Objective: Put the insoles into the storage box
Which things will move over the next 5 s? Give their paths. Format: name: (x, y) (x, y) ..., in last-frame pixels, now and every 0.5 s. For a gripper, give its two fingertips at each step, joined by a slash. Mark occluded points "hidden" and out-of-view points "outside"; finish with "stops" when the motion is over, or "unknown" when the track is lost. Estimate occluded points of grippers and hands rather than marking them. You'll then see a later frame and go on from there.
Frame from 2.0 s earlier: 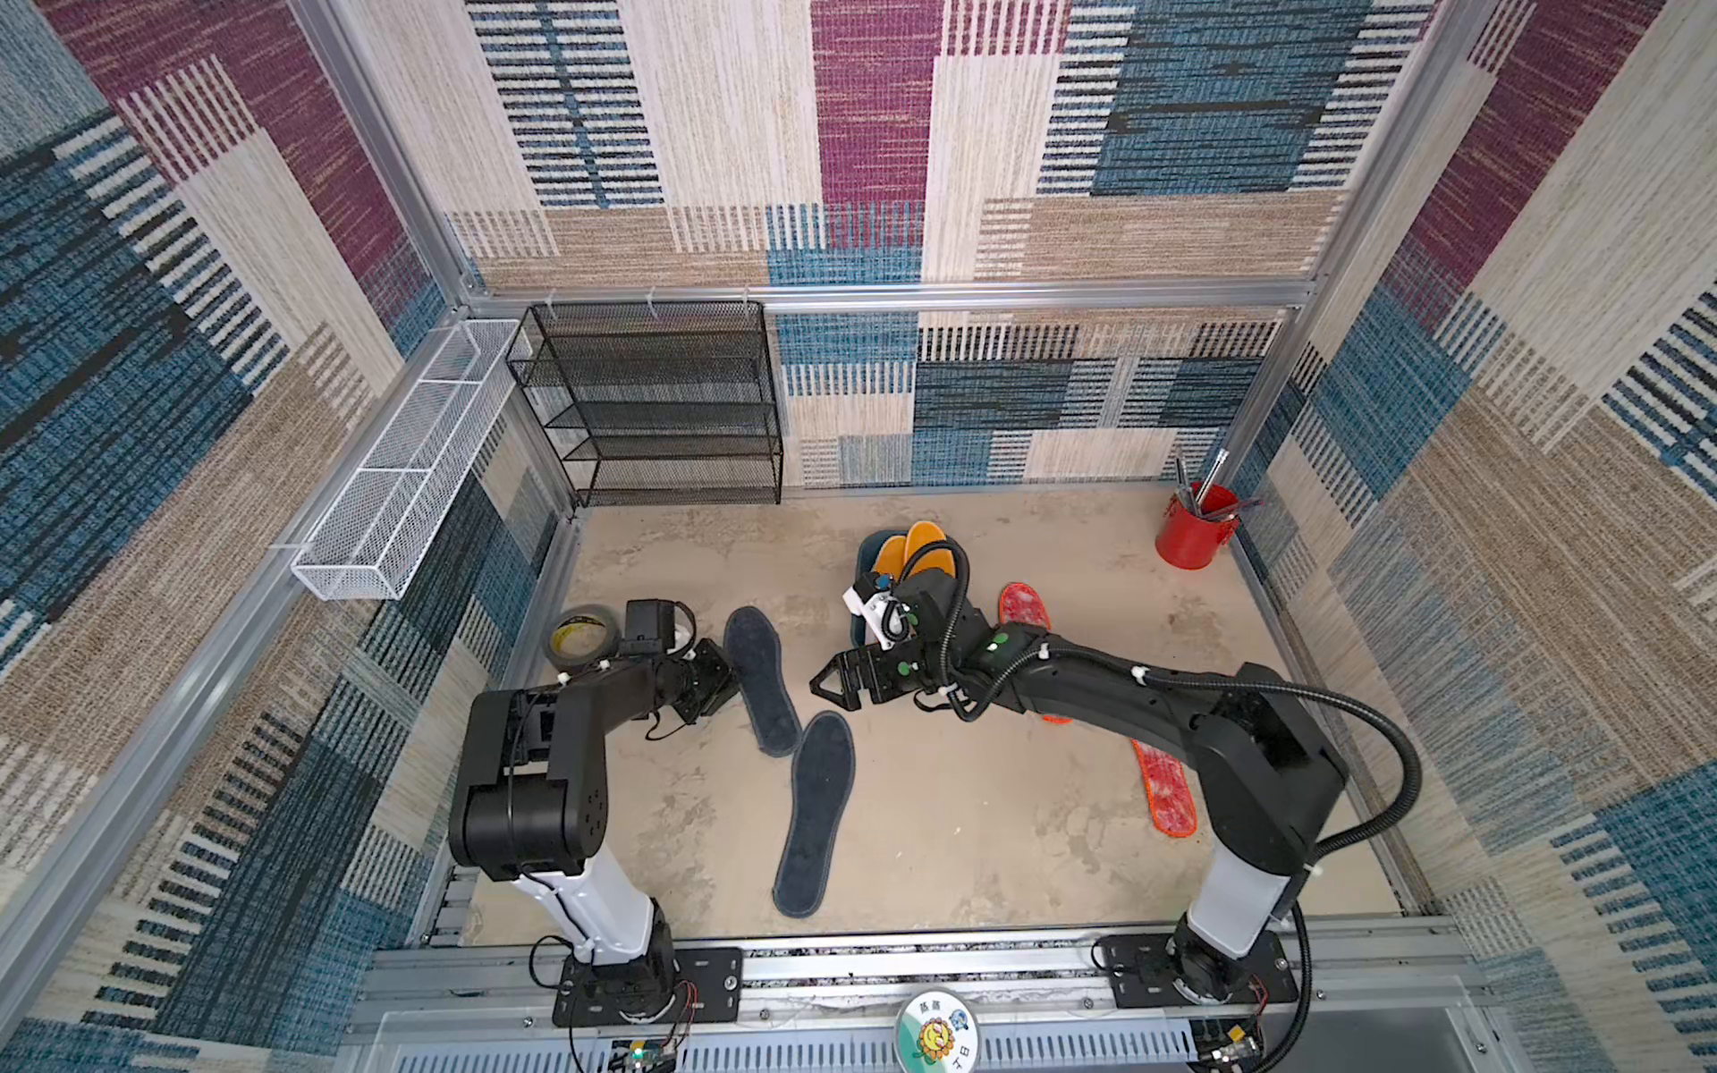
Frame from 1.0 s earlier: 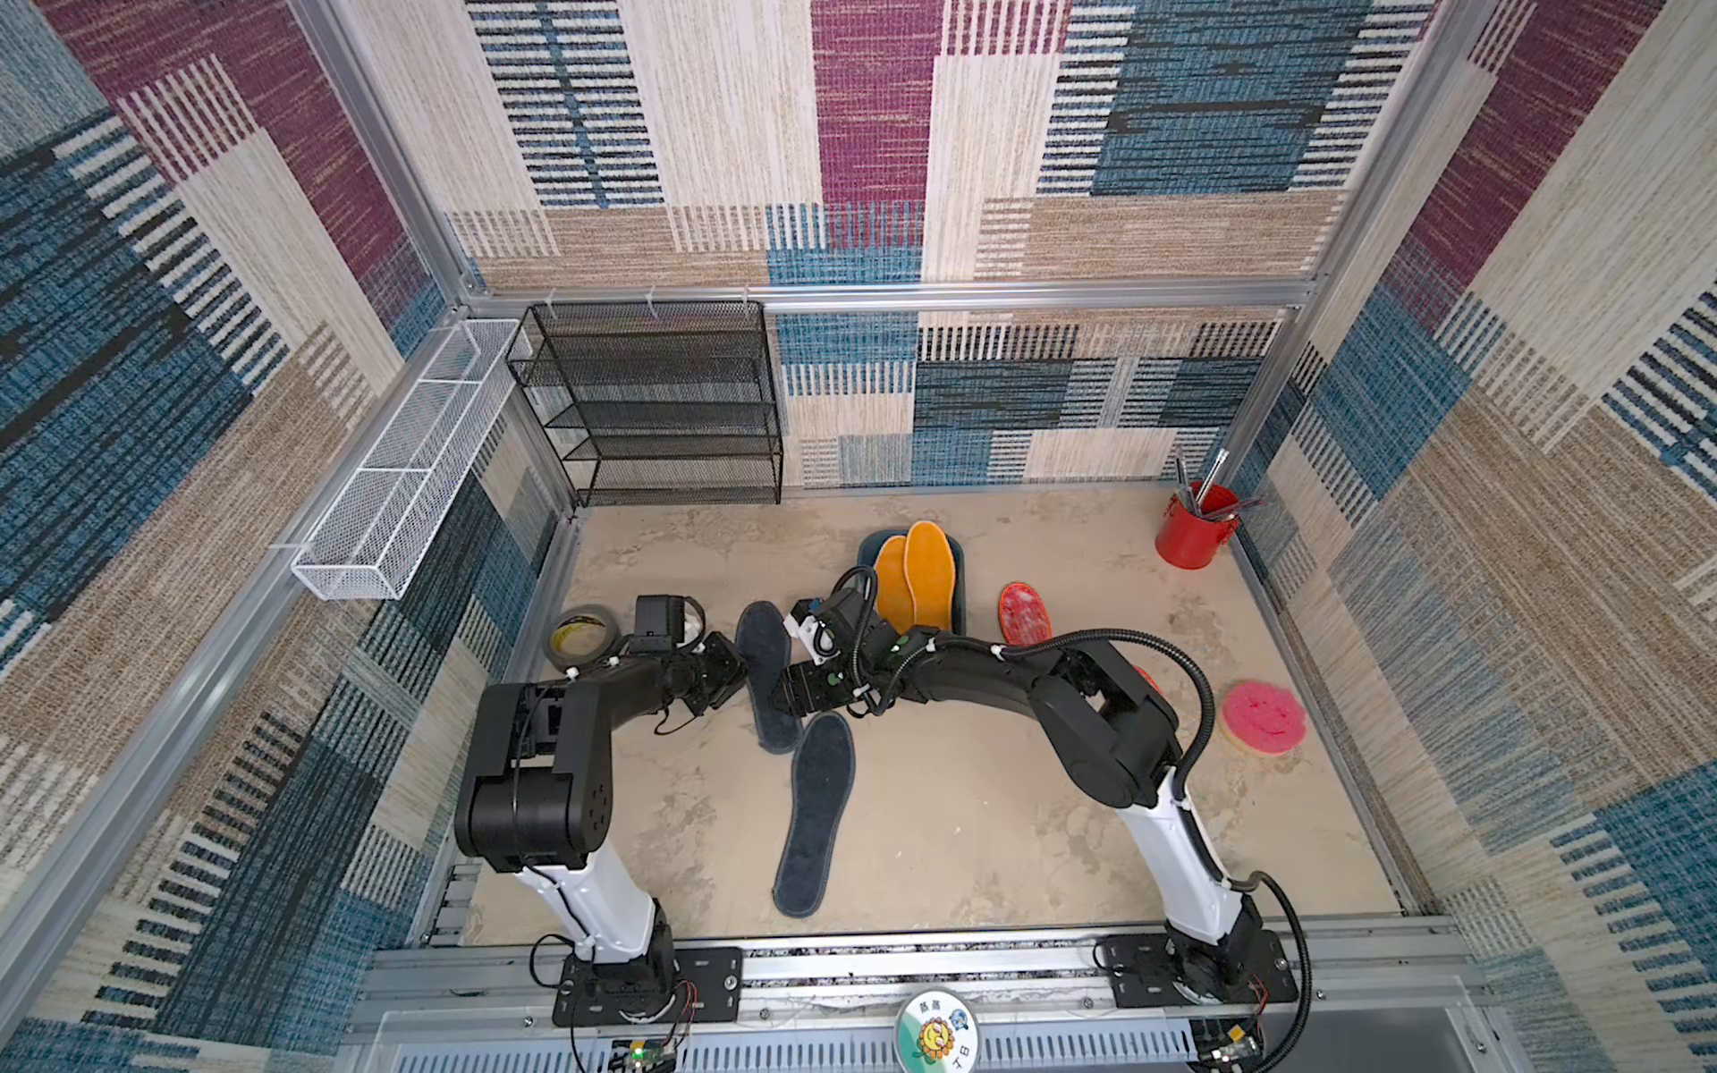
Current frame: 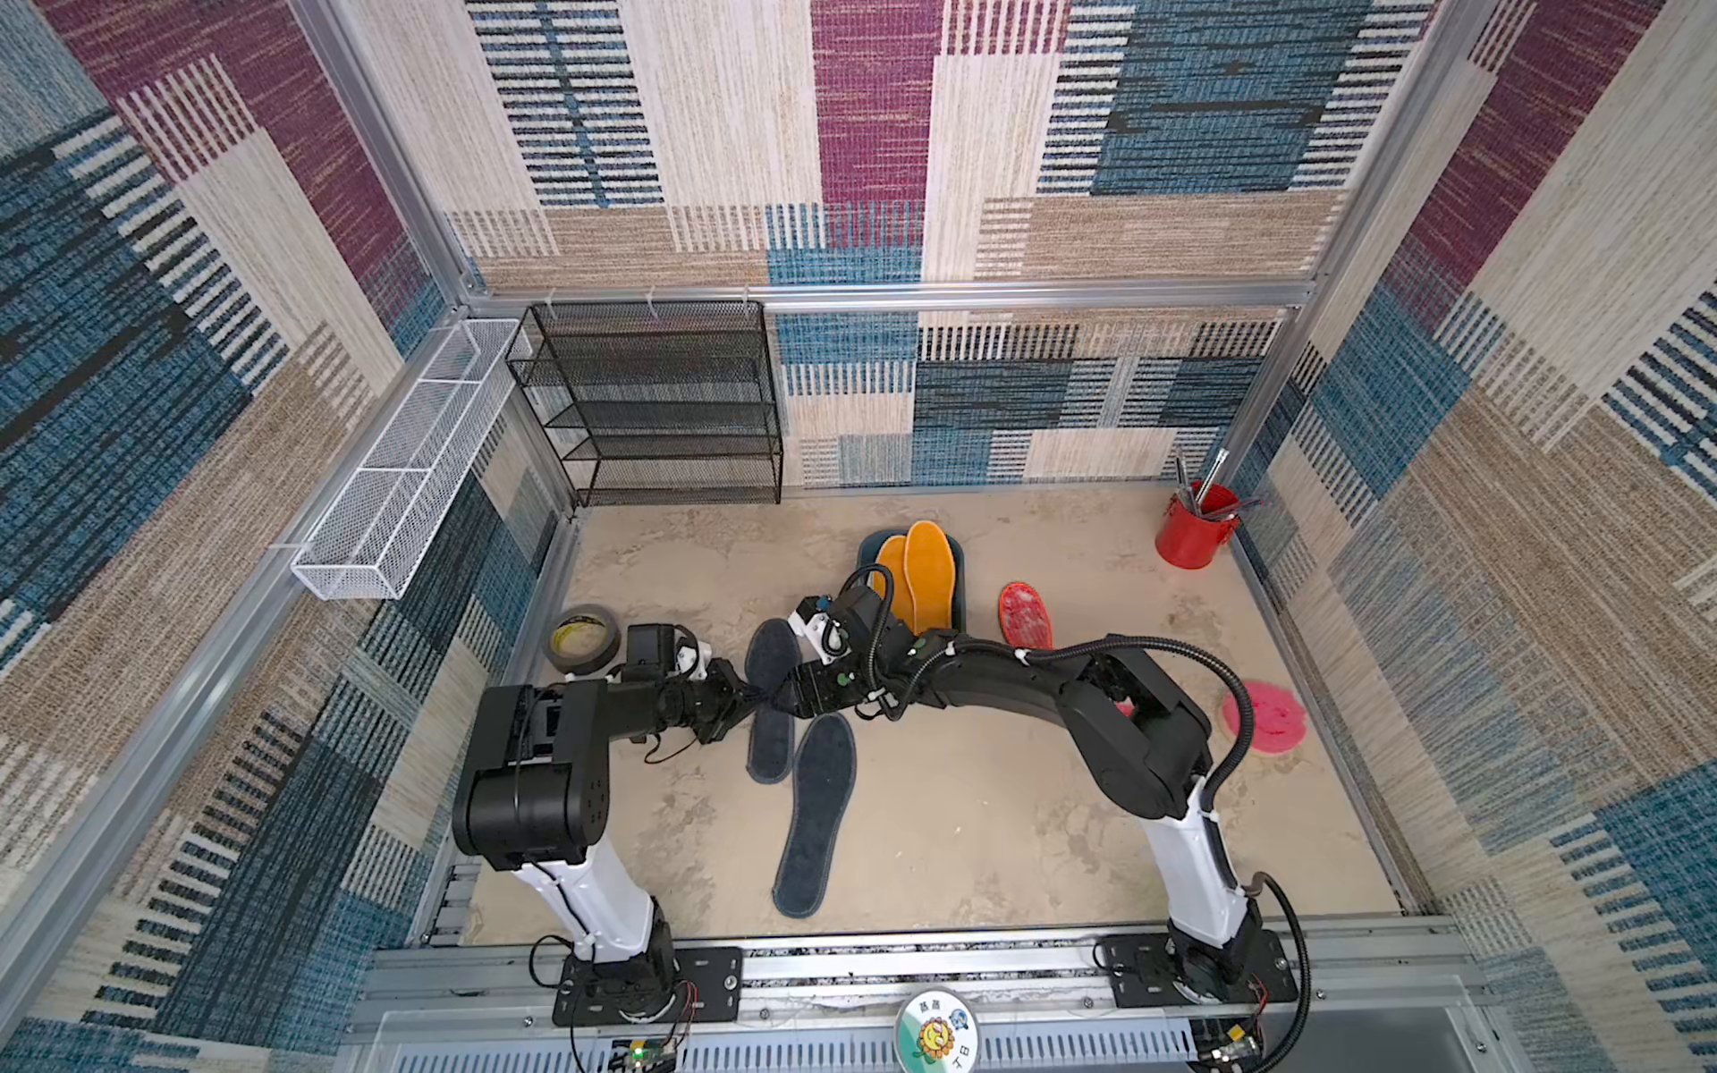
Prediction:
dark grey insole: (773, 697) (774, 687) (775, 676) (788, 672) (799, 661) (883, 558) (904, 558) (900, 572) (893, 574) stops
robot's left gripper: (764, 700)/(766, 697) (749, 687)/(751, 684) (767, 673)/(770, 670) (782, 671)/(784, 669) (786, 665)/(789, 663) (752, 658)/(789, 627) (737, 650)/(776, 621) (740, 659)/(777, 627) stops
robot's right gripper: (771, 702)/(803, 694) (812, 685)/(841, 682) (806, 675)/(825, 677) (799, 666)/(812, 670) (798, 662)/(800, 663) (887, 561)/(889, 561) (908, 556)/(910, 557) (900, 572)/(901, 573) (894, 575)/(895, 576) (888, 580)/(889, 581) (864, 543)/(907, 551)

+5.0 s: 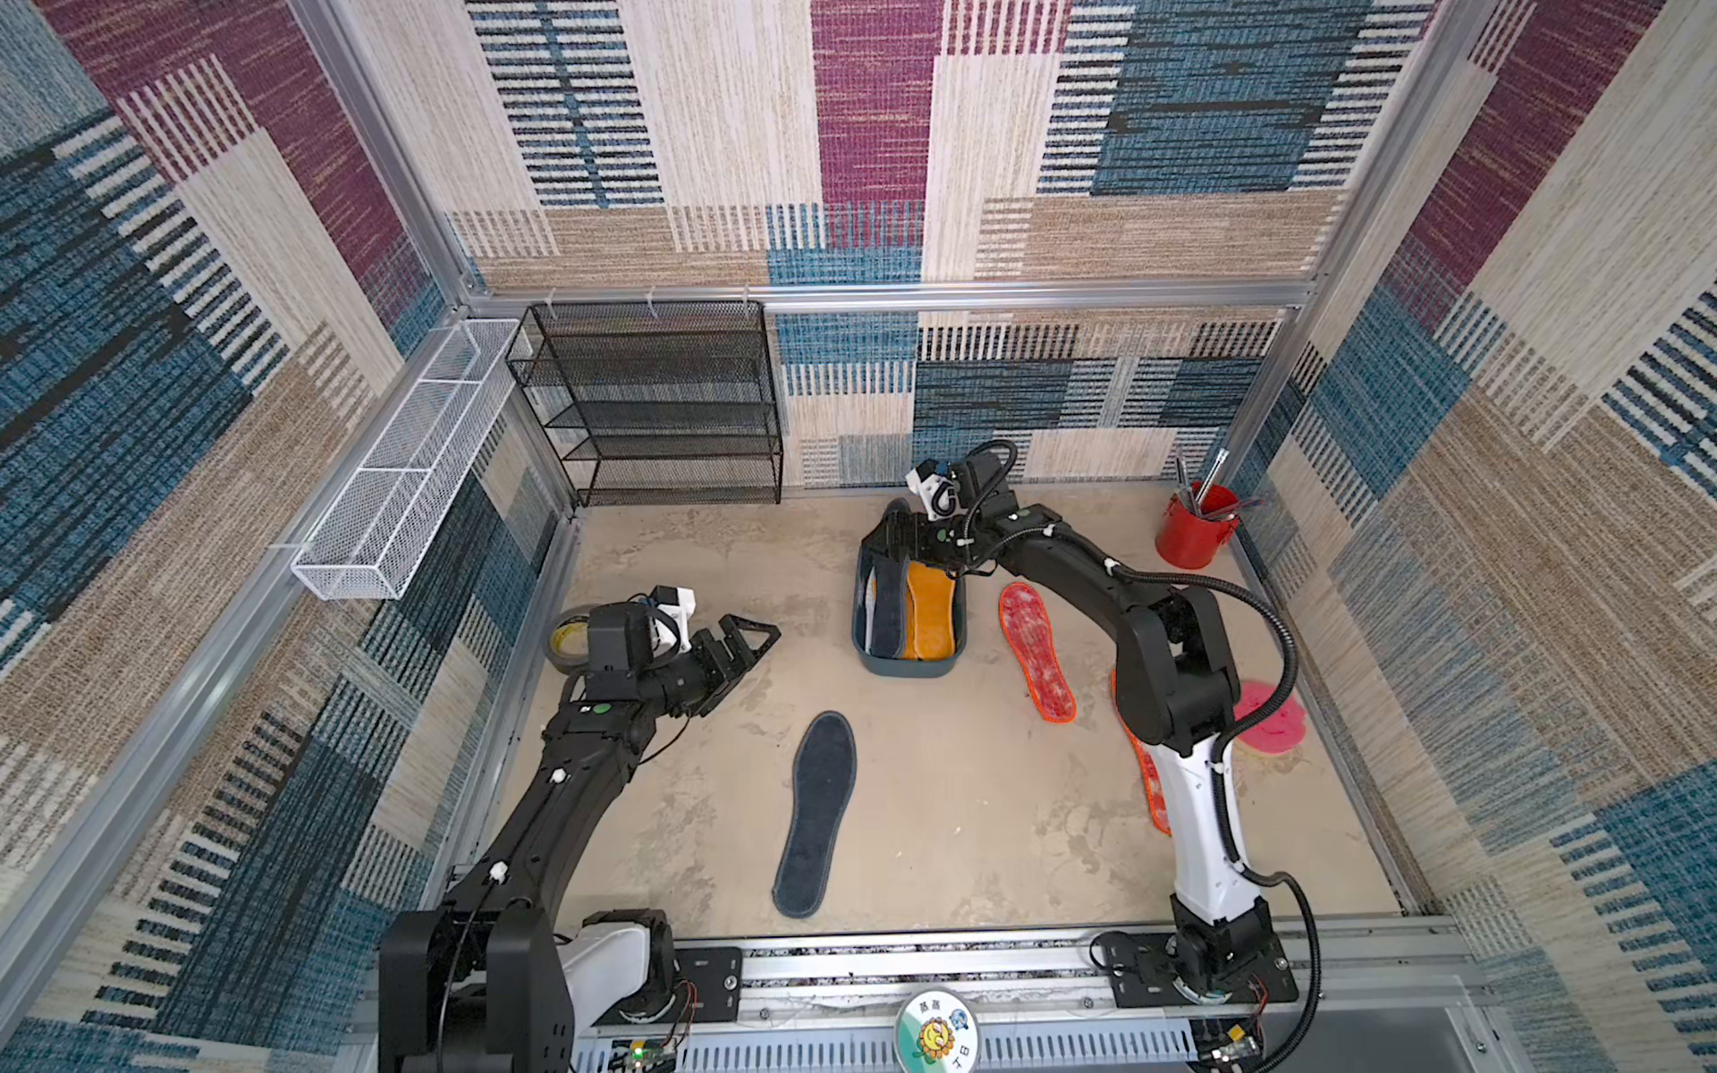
robot's left gripper: (743, 668)/(777, 632) (737, 677)/(774, 640) (736, 679)/(773, 643) (736, 680)/(773, 643) (737, 686)/(774, 649) (743, 755)/(788, 721) (766, 801)/(812, 782) (813, 779)/(838, 771) (833, 760)/(835, 759) (818, 776)/(828, 774) (823, 780)/(844, 776)
robot's right gripper: (864, 543)/(907, 552) (864, 565)/(916, 563) (877, 580)/(932, 577) (870, 571)/(922, 571) (854, 565)/(905, 564) (873, 534)/(928, 532) (904, 574)/(958, 573) (923, 593)/(977, 594) (931, 643)/(982, 647) (887, 769)/(937, 780) (859, 770)/(906, 787)

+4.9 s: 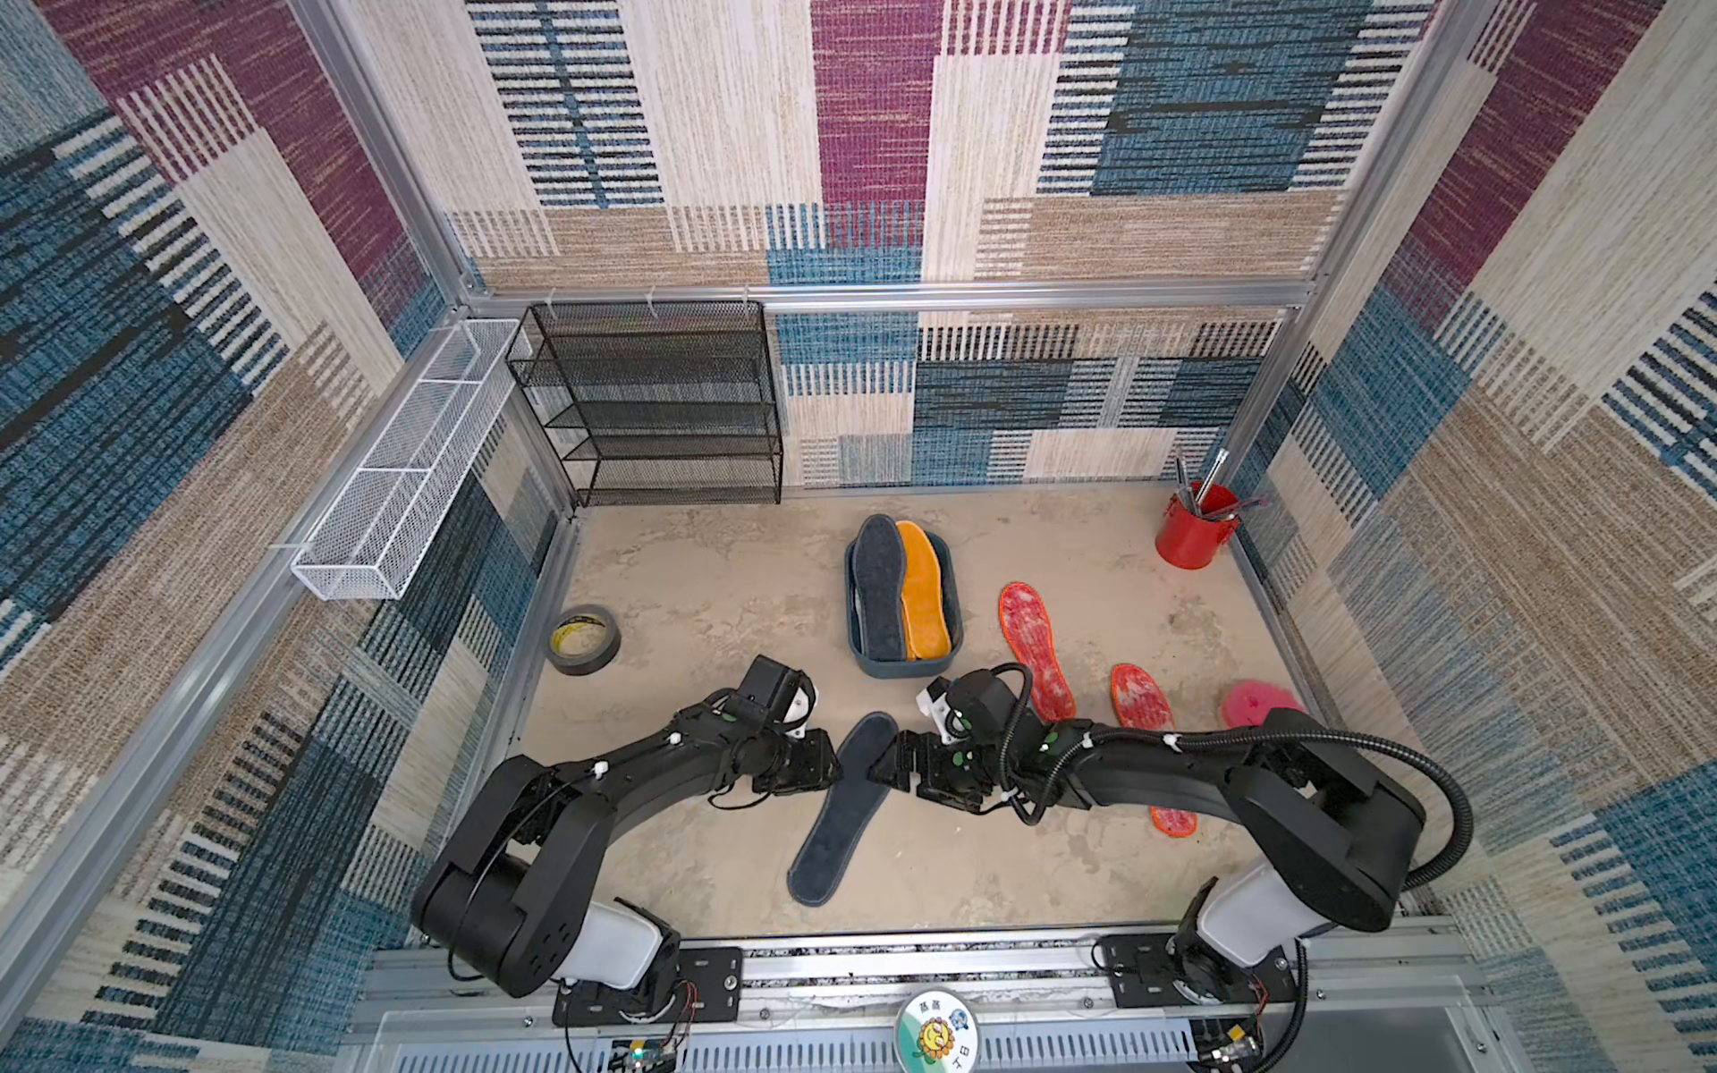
dark grey insole: (845, 807) (850, 802) (866, 820) (869, 824) (869, 824) (861, 810) (886, 803) (897, 772) (922, 652) (915, 545) (918, 571)
robot's left gripper: (820, 780)/(841, 777) (832, 781)/(853, 778) (849, 793)/(851, 793) (846, 781)/(847, 780) (804, 821)/(827, 815) (841, 794)/(858, 789) (850, 792)/(862, 789) (855, 795)/(866, 791) (805, 730)/(846, 721) (756, 721)/(806, 710) (746, 725)/(798, 713)
robot's right gripper: (868, 776)/(916, 792) (847, 754)/(891, 774) (853, 745)/(894, 766) (867, 742)/(914, 755) (876, 810)/(903, 814) (861, 812)/(890, 819) (884, 788)/(903, 796) (890, 775)/(893, 776) (933, 630)/(935, 630) (915, 539)/(917, 539) (916, 568)/(918, 569)

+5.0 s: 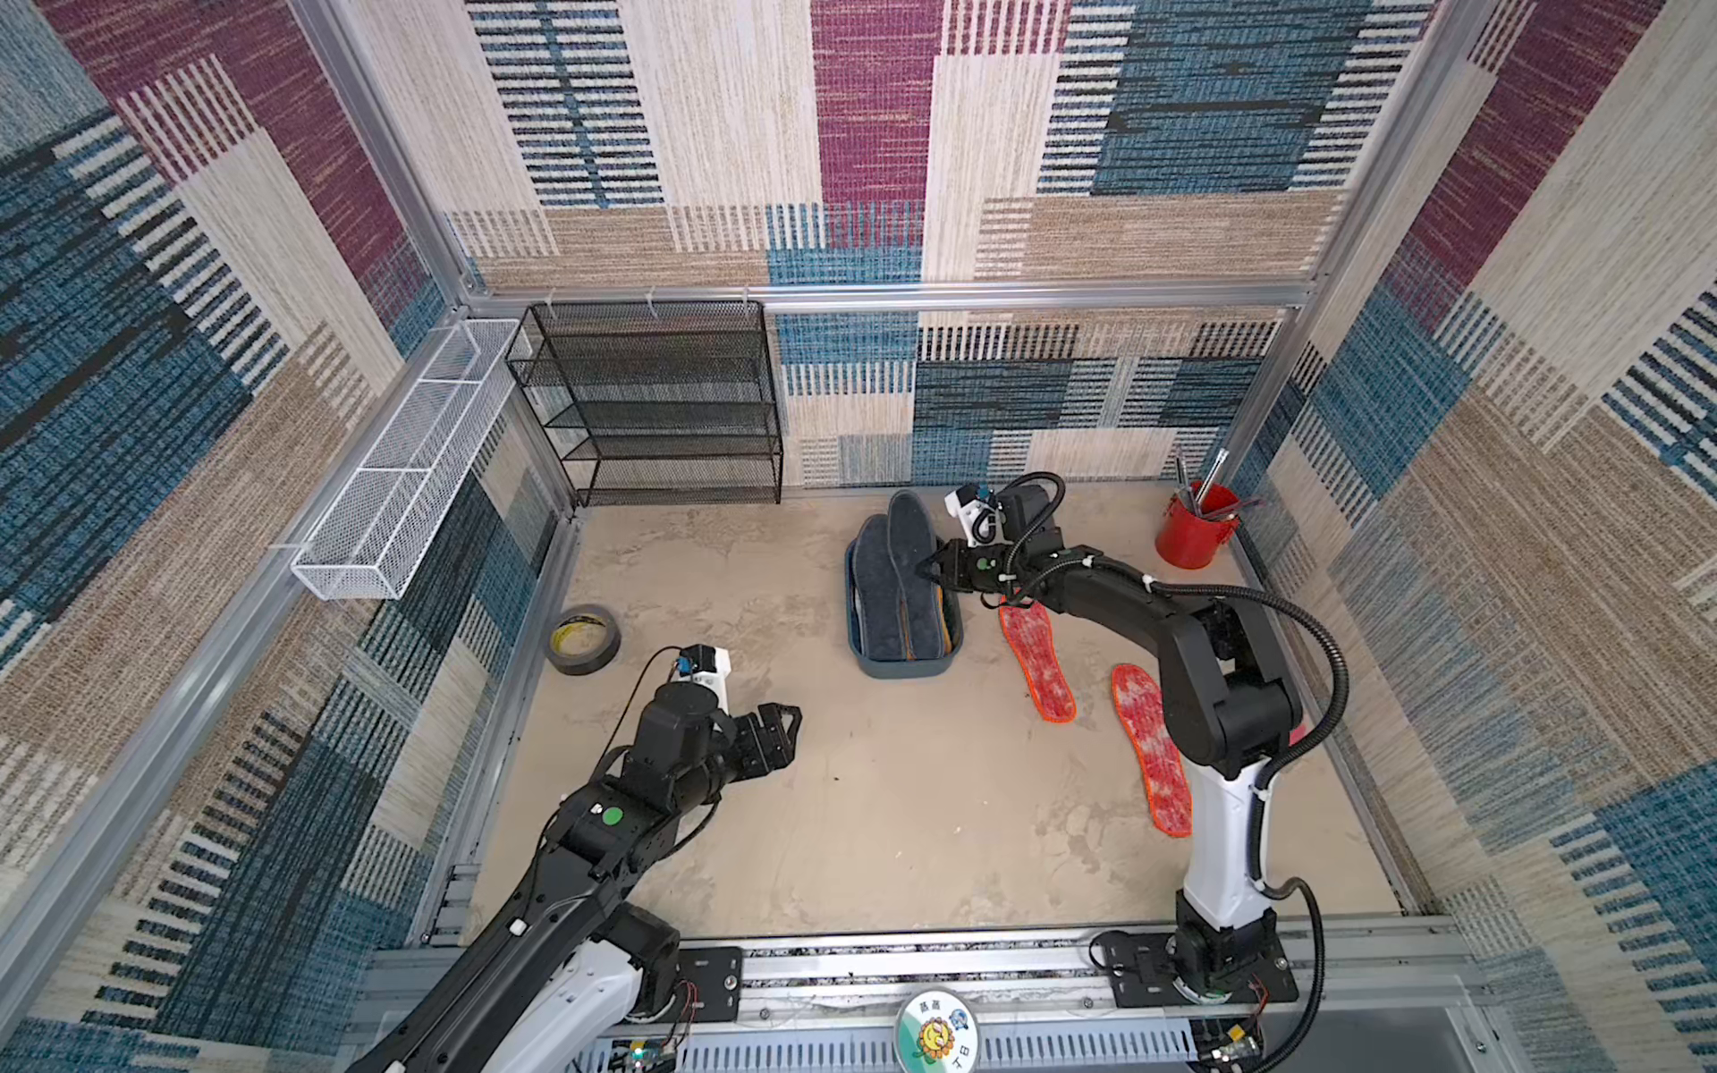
robot's left gripper: (746, 725)/(798, 713) (746, 725)/(798, 712) (746, 725)/(798, 712) (746, 726)/(798, 713) (746, 726)/(798, 712) (747, 724)/(798, 710) (753, 721)/(803, 708) (825, 691)/(869, 675) (976, 661)/(1020, 650) (1018, 667)/(1064, 659) (1030, 659)/(1054, 655)
robot's right gripper: (916, 568)/(918, 569) (924, 570)/(926, 571) (925, 572)/(926, 572) (918, 541)/(967, 549) (895, 553)/(947, 552) (883, 558)/(934, 554) (877, 561)/(928, 557) (962, 517)/(1017, 521) (1086, 636)/(1141, 660) (1085, 682)/(1133, 710) (1081, 688)/(1128, 717)

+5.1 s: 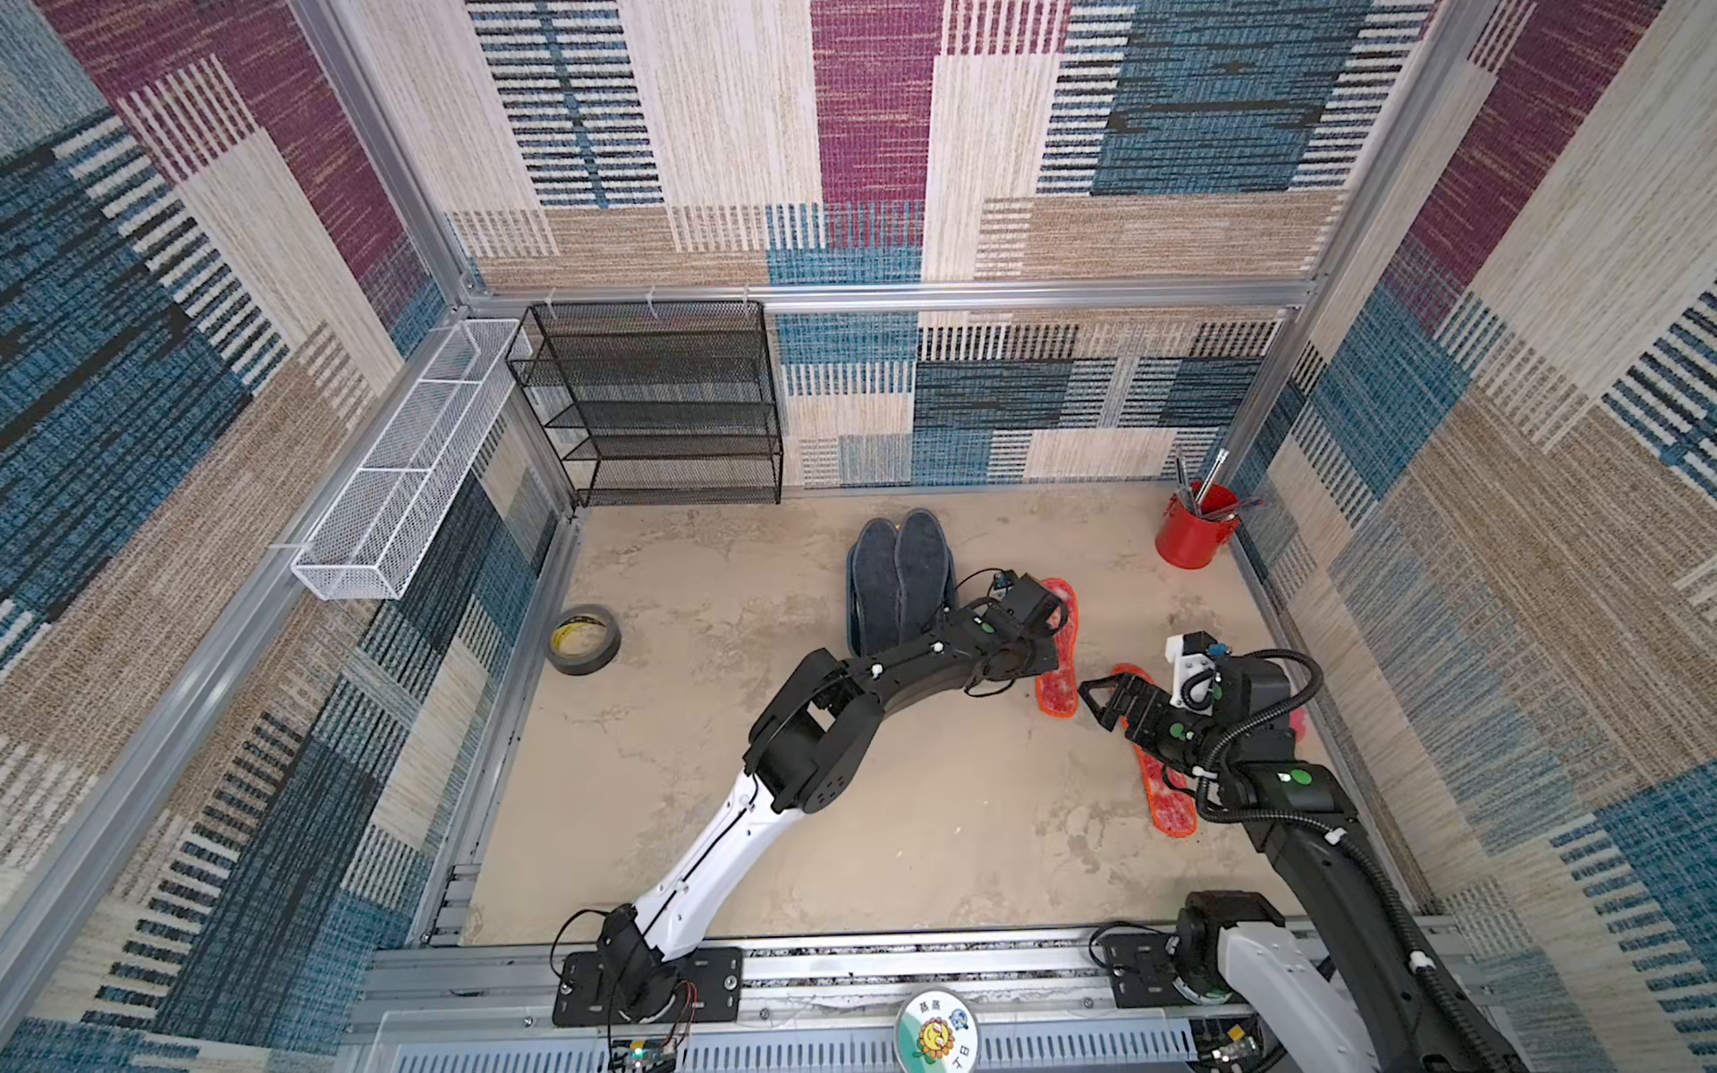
red patterned insole: (1057, 646) (1035, 655) (1033, 655) (1041, 657) (1052, 657) (1068, 620) (1039, 556) (918, 547) (888, 563) (880, 579) (872, 590)
robot's left gripper: (1040, 658)/(1043, 657) (1026, 657)/(1028, 657) (1011, 662)/(1013, 661) (1021, 663)/(1023, 663) (1031, 665)/(1034, 664) (1016, 655)/(1034, 653) (859, 614)/(921, 612) (678, 679)/(752, 663) (666, 693)/(742, 675) stops
robot's right gripper: (1081, 687)/(1127, 717) (1076, 676)/(1120, 707) (1081, 662)/(1106, 685) (1066, 669)/(1078, 686) (1055, 657)/(1060, 665) (1066, 621)/(1067, 622) (1060, 559)/(1062, 560) (910, 550)/(912, 550) (889, 567)/(891, 567) (881, 585)/(883, 586) (863, 588)/(880, 593)

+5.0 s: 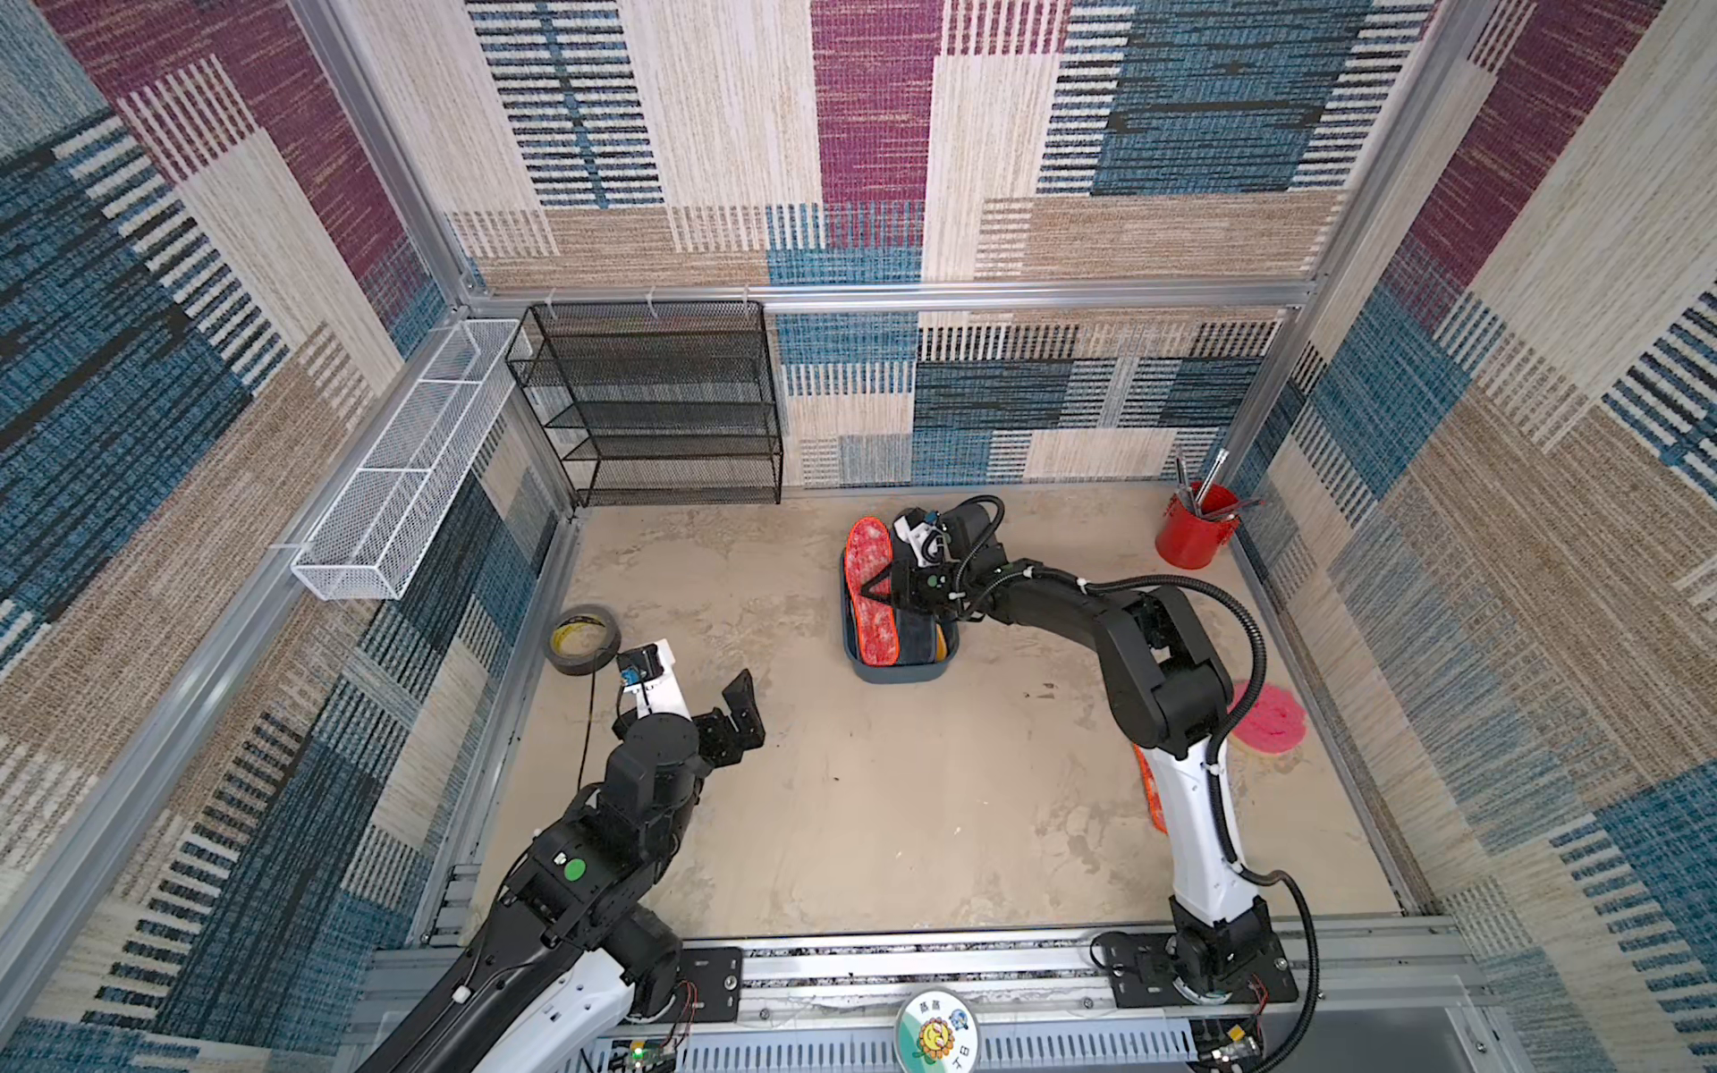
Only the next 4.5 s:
red patterned insole: (1154, 748) (1154, 748) (1154, 748) (1153, 746) (1105, 721) (1074, 720) (1054, 722) (1045, 690) (1037, 659) (977, 598)
robot's left gripper: (673, 692)/(747, 674) (680, 690)/(754, 672) (713, 666)/(784, 653) (740, 667)/(806, 656) (741, 670)/(807, 657) (749, 668)/(813, 655) (758, 662)/(822, 650) (760, 660)/(823, 648) (762, 663)/(824, 651) (779, 665)/(838, 654)
robot's right gripper: (863, 589)/(880, 593) (874, 562)/(919, 569) (1053, 654)/(1117, 679) (1109, 692)/(1170, 731) (1064, 673)/(1117, 711) (1036, 670)/(1092, 703) (1056, 711)/(1086, 724) (1056, 707)/(1060, 708) (1059, 673)/(1062, 674) (994, 578)/(996, 579)

